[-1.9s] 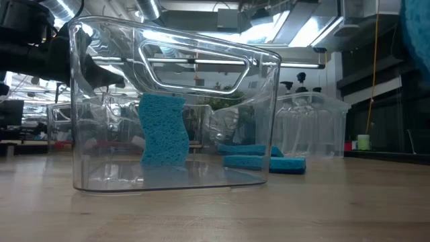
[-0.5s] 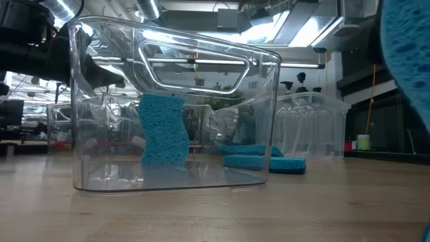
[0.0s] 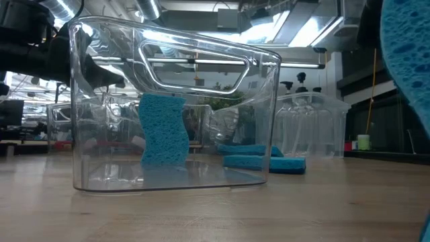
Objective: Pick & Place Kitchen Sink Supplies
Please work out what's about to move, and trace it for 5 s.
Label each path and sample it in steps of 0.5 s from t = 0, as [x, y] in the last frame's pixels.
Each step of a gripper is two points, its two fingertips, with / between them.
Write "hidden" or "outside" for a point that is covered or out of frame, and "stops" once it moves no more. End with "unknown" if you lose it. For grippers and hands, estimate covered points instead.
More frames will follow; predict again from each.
robot's right gripper: outside outside/[386, 10] outside outside outside outside outside outside outside outside outside

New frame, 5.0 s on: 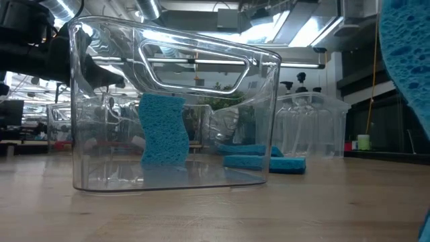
blue scrub sponge: [421, 104] [389, 89] [363, 77] hidden hidden hidden hidden [108, 1] [133, 2] [168, 4] [183, 9]
robot's right gripper: outside outside outside outside outside outside outside outside outside outside [203, 11]/[203, 12]

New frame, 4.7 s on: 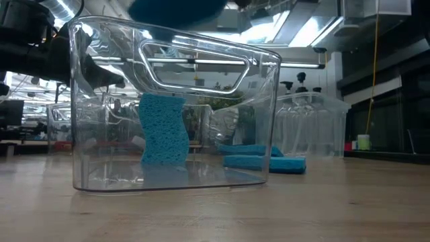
blue scrub sponge: [180, 5] [185, 12] [188, 26] [190, 64] [193, 83] [189, 105] [184, 113] [191, 115] [193, 119] [196, 122] [196, 122]
robot's right gripper: outside [206, 11]/[206, 13] outside [204, 39]/[204, 41] [206, 59]/[205, 60] [206, 82]/[206, 83] [198, 88]/[197, 88] [202, 90]/[200, 90] [203, 90]/[199, 90] [204, 89]/[196, 89] [200, 79]/[193, 81]

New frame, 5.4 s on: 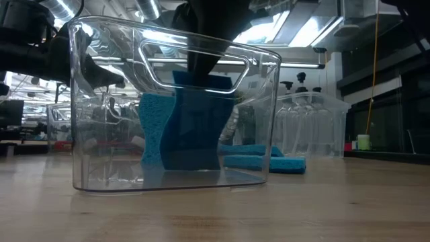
robot's right gripper: [201, 76]/[194, 78] [204, 76]/[196, 79] [203, 77]/[193, 79] [202, 78]/[194, 79] [200, 79]/[193, 79] [200, 78]/[194, 78] [200, 76]/[194, 76] [202, 48]/[197, 50] [249, 34]/[245, 39] outside/[294, 1] [388, 54]/[389, 57]

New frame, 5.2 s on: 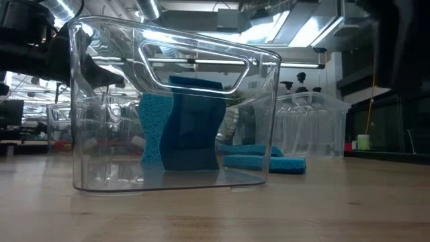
blue scrub sponge: [251, 151] [251, 151] [251, 151] [251, 151] [251, 151] [251, 151] [251, 151] [253, 147] [253, 143] [261, 93] [239, 15]
robot's right gripper: [399, 88]/[384, 83] [345, 46]/[347, 44] [322, 97]/[325, 95] [296, 103]/[299, 99] [283, 116]/[285, 113] [278, 131]/[276, 124] [270, 152]/[268, 142] [272, 161]/[271, 154] [272, 156]/[272, 156] [274, 89]/[274, 89] outside

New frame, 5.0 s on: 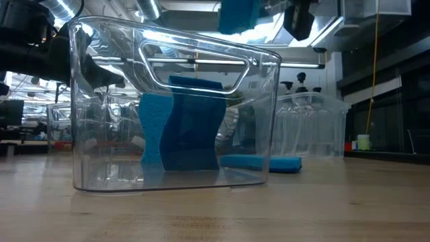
blue scrub sponge: [239, 15] hidden hidden hidden hidden hidden hidden hidden hidden hidden [136, 1]
robot's left gripper: [122, 81]/[122, 81] [122, 81]/[122, 81] [122, 81]/[122, 81] [122, 81]/[122, 81] [125, 63]/[125, 63] outside outside outside outside outside outside
robot's right gripper: outside outside outside outside outside outside outside outside outside outside [180, 2]/[176, 14]

